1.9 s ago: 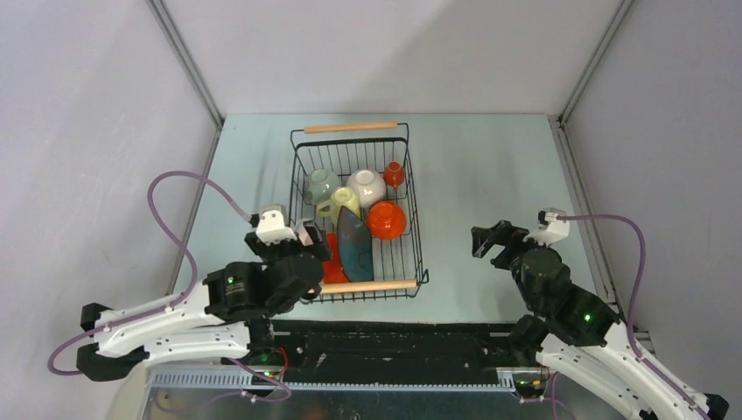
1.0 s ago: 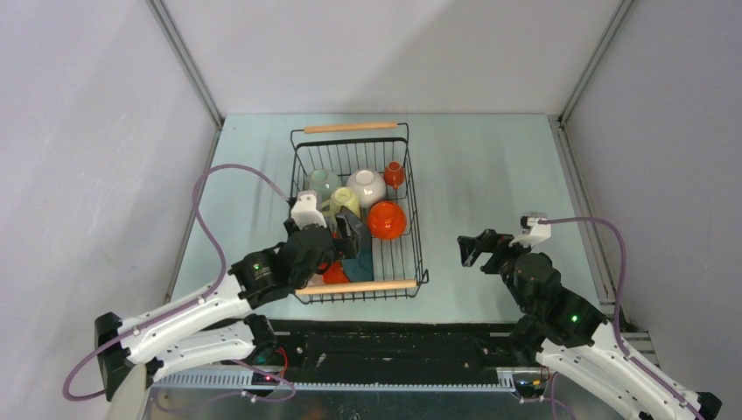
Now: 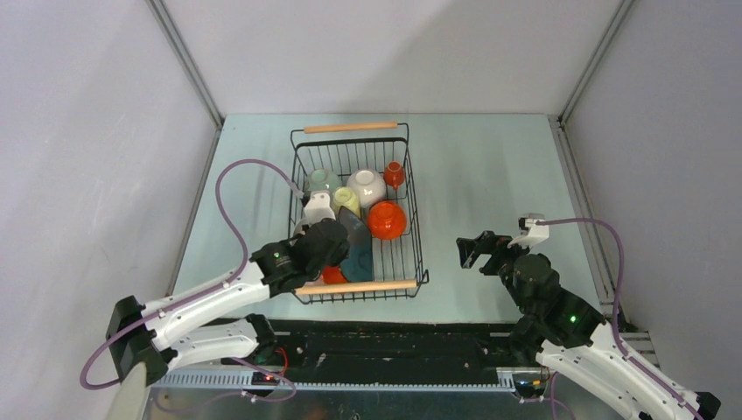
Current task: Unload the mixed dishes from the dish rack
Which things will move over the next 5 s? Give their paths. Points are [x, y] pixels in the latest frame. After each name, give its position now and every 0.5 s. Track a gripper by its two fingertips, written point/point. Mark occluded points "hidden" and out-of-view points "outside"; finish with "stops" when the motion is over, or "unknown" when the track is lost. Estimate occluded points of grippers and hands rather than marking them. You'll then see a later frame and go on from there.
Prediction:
teal square plate: [355, 246] [352, 244] [347, 240] [344, 233] [352, 230] [358, 228] [360, 226] [361, 232] [401, 212] [488, 209] [491, 230]
robot's left gripper: [340, 239]/[345, 239] [338, 239]/[342, 239] [330, 234]/[333, 233] [322, 230]/[325, 230] [333, 227]/[334, 227] [334, 225]/[335, 224] [337, 224]/[338, 224] [334, 221]/[340, 218] [325, 216]/[343, 210] [315, 220]/[344, 215] [307, 228]/[339, 223]
robot's right gripper: [459, 239]/[490, 240] [459, 239]/[491, 240] [458, 237]/[489, 238] [438, 238]/[465, 232] [395, 250]/[413, 238] [380, 256]/[392, 247] [384, 245]/[388, 242] [390, 245]/[390, 245] [425, 231]/[426, 231] [502, 232]/[503, 232] [509, 251]/[509, 251]

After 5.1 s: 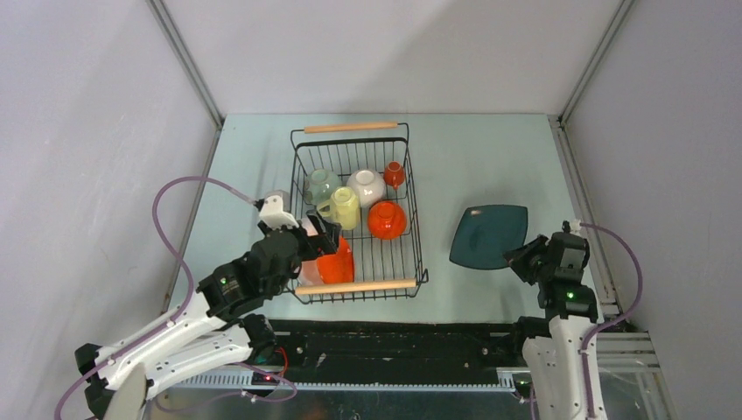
robot's left gripper: [306, 229]/[338, 224] [305, 230]/[337, 225] [306, 233]/[338, 228] [305, 234]/[338, 229] [304, 237]/[337, 232] [305, 238]/[338, 233] [305, 239]/[338, 233] [305, 241]/[338, 235] [311, 240]/[339, 236] [314, 245]/[330, 242] [320, 245]/[321, 245]
robot's right gripper: [504, 254]/[504, 254] [497, 258]/[498, 258] [500, 261]/[500, 261] [504, 260]/[507, 263] [500, 256]/[512, 269] [498, 251]/[513, 267] [485, 247]/[508, 267] [504, 242]/[528, 265] [515, 239]/[538, 264] stops

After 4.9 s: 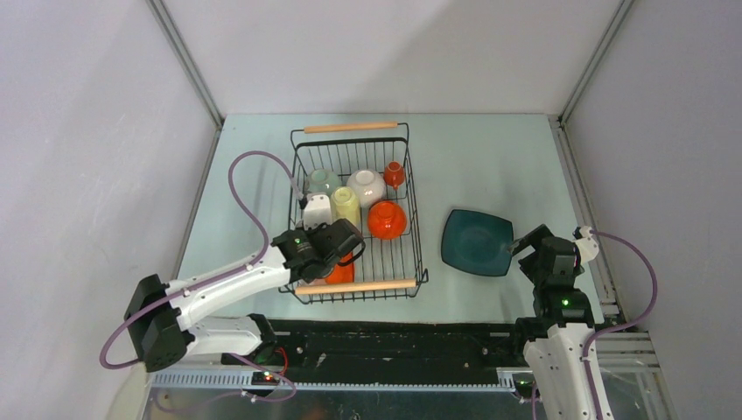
orange round plate: [337, 259] [338, 253] [340, 236] [353, 246] [363, 248] [365, 250] [371, 244] [393, 231] [449, 204] [503, 214] [540, 230]
robot's left gripper: [318, 245]/[321, 244] [319, 238]/[319, 238] [318, 224]/[318, 224] [331, 233]/[331, 233] [343, 236]/[343, 236] [346, 237]/[346, 237] [339, 235]/[353, 240] [329, 236]/[356, 242] [313, 235]/[343, 236] [297, 238]/[329, 233] [271, 240]/[305, 229]
robot's right gripper: [516, 242]/[539, 268] [515, 242]/[538, 267] [503, 232]/[526, 252] [433, 249]/[445, 236] [382, 256]/[396, 241] [382, 253]/[390, 245] [390, 246]/[390, 246] [408, 234]/[408, 234] [462, 216]/[462, 216] [531, 232]/[531, 232] [552, 255]/[552, 255]

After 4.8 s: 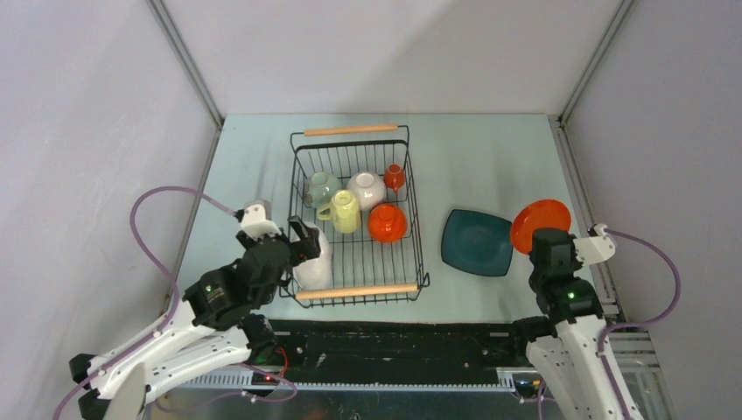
orange round plate: [540, 227] [540, 236] [540, 244] [540, 251] stops
white round plate: [312, 256] [312, 256] [312, 256] [312, 256] [312, 256] [312, 256] [312, 256] [312, 256] [314, 256] [313, 249] [314, 239]
robot's left gripper: [283, 237]/[316, 229] [263, 245]/[297, 232] [265, 246]/[299, 234] [268, 245]/[302, 233] [269, 243]/[303, 231] [279, 238]/[308, 229] [291, 240]/[310, 235] [301, 239]/[315, 236] [307, 236]/[309, 236] [304, 233]/[305, 233] [298, 224]/[298, 224]
robot's right gripper: [548, 248]/[548, 248] [551, 268]/[551, 268] [543, 264]/[544, 265] [540, 265]/[543, 275] [538, 253]/[547, 285] [541, 250]/[551, 283] stops

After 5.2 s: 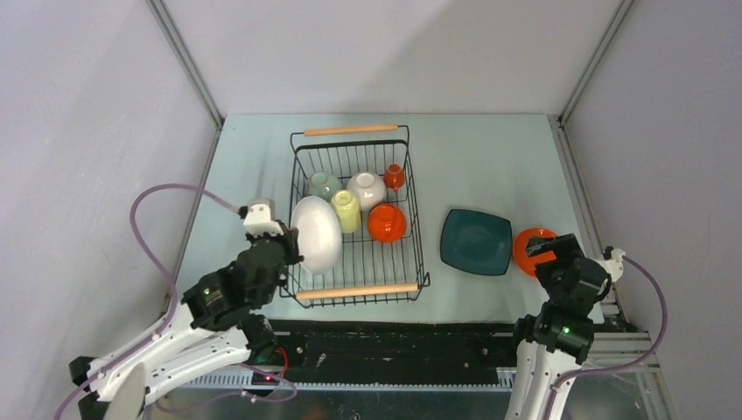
white round plate: [315, 234] [340, 239] [358, 243] [362, 242] [396, 218] [467, 192] [487, 226] [482, 232] stops
robot's left gripper: [296, 228]/[296, 228] [314, 231]/[314, 231] [332, 234]/[332, 234] [332, 229]/[332, 229] [315, 224]/[338, 228] [289, 229]/[316, 225] [287, 232]/[316, 227] [290, 233]/[320, 228] [297, 234]/[328, 231] [313, 231]/[347, 232] [311, 220]/[344, 220]
robot's right gripper: [532, 237]/[547, 265] [459, 233]/[473, 230] [390, 241]/[403, 228] [388, 237]/[388, 237] [410, 221]/[410, 220] [508, 202]/[508, 203] [500, 246]/[500, 246] [497, 248]/[497, 248] [497, 248]/[498, 250] [499, 248]/[505, 257] [494, 243]/[508, 263]

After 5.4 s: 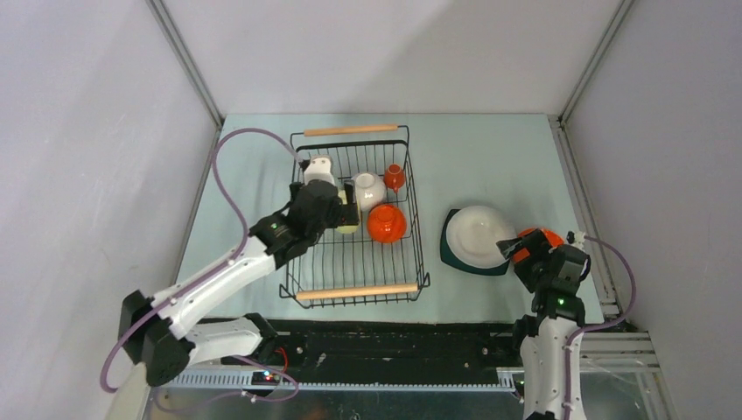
robot's left gripper: [320, 206]/[354, 204] [327, 197]/[360, 196] [324, 201]/[356, 200] [329, 201]/[353, 200] [326, 203]/[350, 203] [316, 204]/[342, 202] [314, 207]/[338, 204] [320, 211]/[341, 205] [331, 207]/[344, 197] [335, 204]/[339, 190] [342, 206]/[341, 190]
robot's right gripper: [499, 243]/[516, 265] [501, 245]/[518, 268] [502, 244]/[519, 267] [502, 245]/[519, 268] [501, 244]/[519, 267] [498, 240]/[516, 260] [495, 236]/[513, 253] [477, 233]/[494, 232] [421, 262]/[429, 238] [380, 252]/[389, 227] [365, 239]/[374, 218]

